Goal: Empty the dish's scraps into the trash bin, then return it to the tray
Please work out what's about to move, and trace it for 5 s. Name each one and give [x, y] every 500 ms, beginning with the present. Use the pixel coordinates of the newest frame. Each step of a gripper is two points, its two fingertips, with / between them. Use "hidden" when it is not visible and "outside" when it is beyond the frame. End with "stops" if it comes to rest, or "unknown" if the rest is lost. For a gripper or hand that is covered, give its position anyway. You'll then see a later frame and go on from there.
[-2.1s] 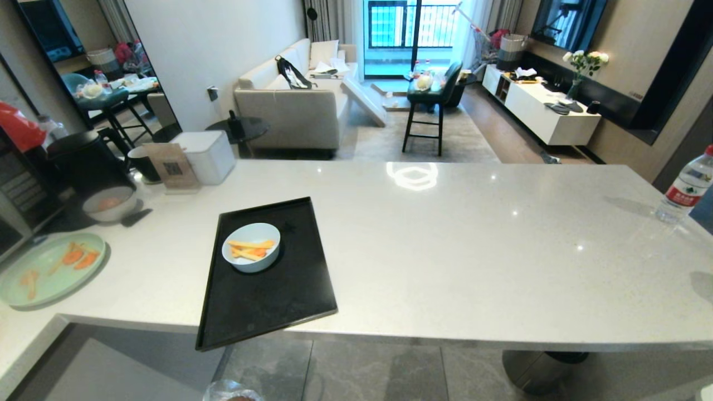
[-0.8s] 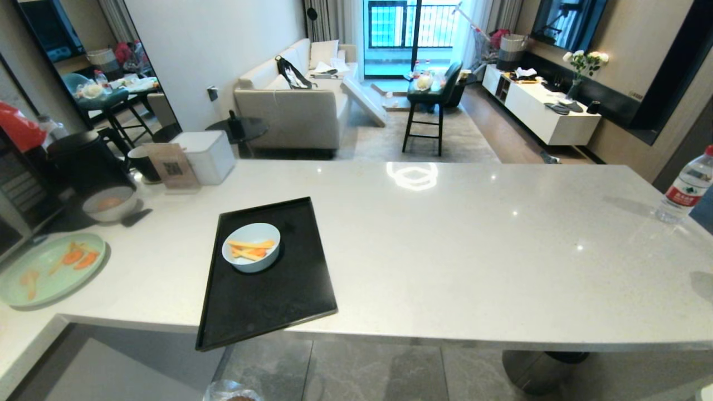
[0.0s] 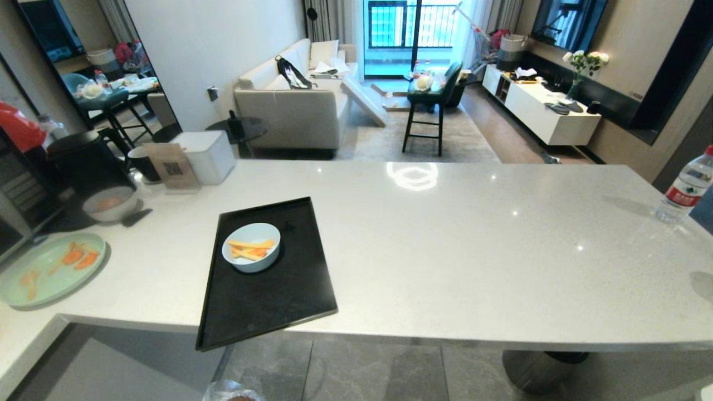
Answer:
robot's left gripper: outside [43, 299]/[45, 299] [122, 252]/[123, 252] [180, 235]/[201, 237] [202, 238]/[241, 238] [201, 232]/[244, 231] [190, 247]/[236, 247] [192, 255]/[239, 255] [199, 257]/[244, 257] [206, 257]/[248, 257] [225, 257]/[232, 257]

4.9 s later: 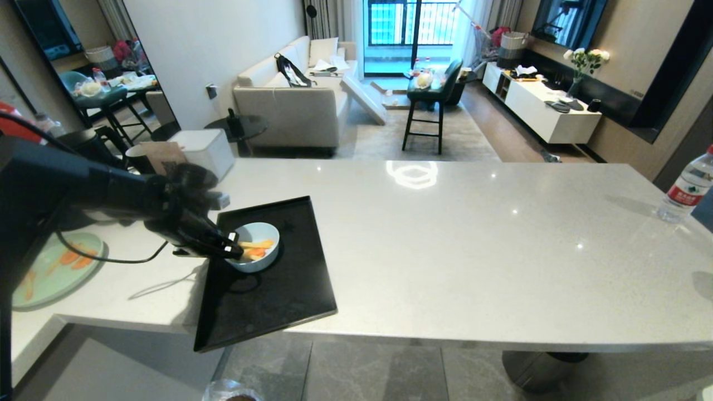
light blue bowl: [252, 247] [248, 252] [246, 252] [240, 256] [224, 258] [168, 277] [96, 326] [63, 366] [60, 384] stops
fries and orange food scraps: [253, 250] [253, 256] [251, 257] [243, 261] [226, 262] [174, 280] [105, 330] [73, 371] [72, 387] stops
robot's left gripper: [217, 257]/[239, 258] [227, 256]/[228, 256] [225, 253]/[226, 253] [215, 258]/[216, 258] [198, 261]/[199, 261] [146, 274]/[148, 274] [34, 346]/[37, 345] outside/[13, 400] outside outside outside

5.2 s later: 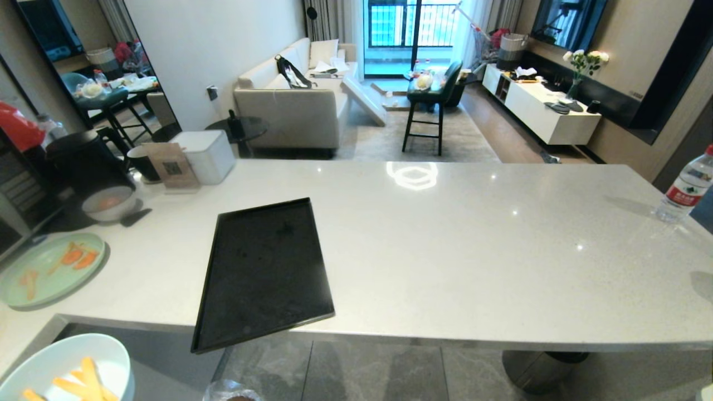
light blue bowl: [65, 387] [60, 392] [57, 395] [55, 395] [55, 394] [60, 396] [68, 398] [82, 392] [119, 393] [121, 396] [126, 399]
fries and orange food scraps: [76, 388] [72, 391] [69, 393] [67, 393] [67, 392] [73, 394] [83, 396] [94, 391] [129, 393] [132, 395] [137, 397]
black rectangular tray: [264, 273] [269, 260] [279, 231] [285, 214] stops

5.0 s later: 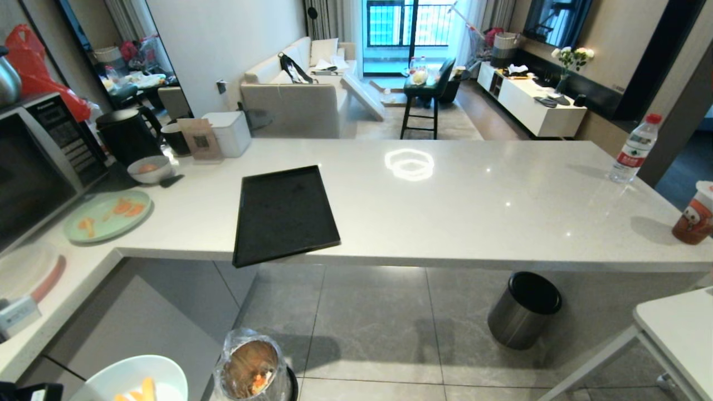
black rectangular tray: [285, 214] [285, 214] [283, 209] [280, 196] [274, 175] [266, 148] [260, 128] [256, 112] [252, 97] stops

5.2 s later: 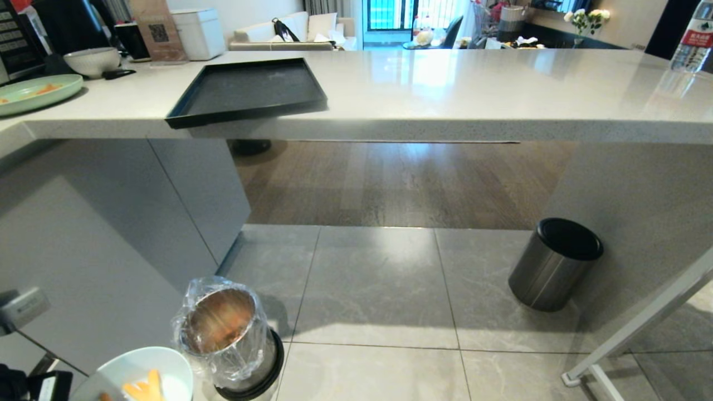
black rectangular tray: [252, 92] [344, 85] [483, 87] [516, 88] [517, 88] [492, 89] [460, 89] [427, 90] [399, 90] [400, 85] [401, 81]

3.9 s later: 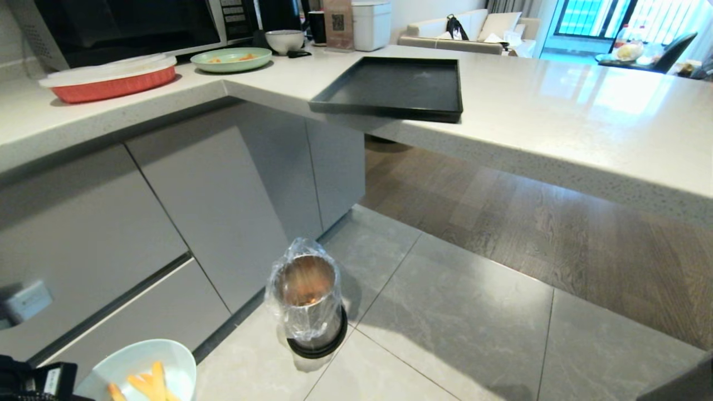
light blue bowl: [134, 387] [134, 387] [134, 387] [134, 386] [135, 385] [140, 366] [143, 362] [146, 360] [146, 357] [147, 354] [146, 351]
fries and orange food scraps: [146, 388] [146, 388] [146, 388] [146, 387] [147, 387] [156, 372] [159, 367] [159, 364] [161, 361] [162, 358] [162, 354]
black rectangular tray: [399, 90] [400, 86] [401, 81] [403, 71] [407, 36] [410, 10] [551, 1] hidden hidden hidden hidden
robot's left gripper: outside outside outside outside outside [102, 378]/[105, 377] [104, 377]/[107, 376] [105, 376]/[108, 374] [106, 375]/[109, 374] [106, 374]/[109, 373] [107, 367]/[109, 366]

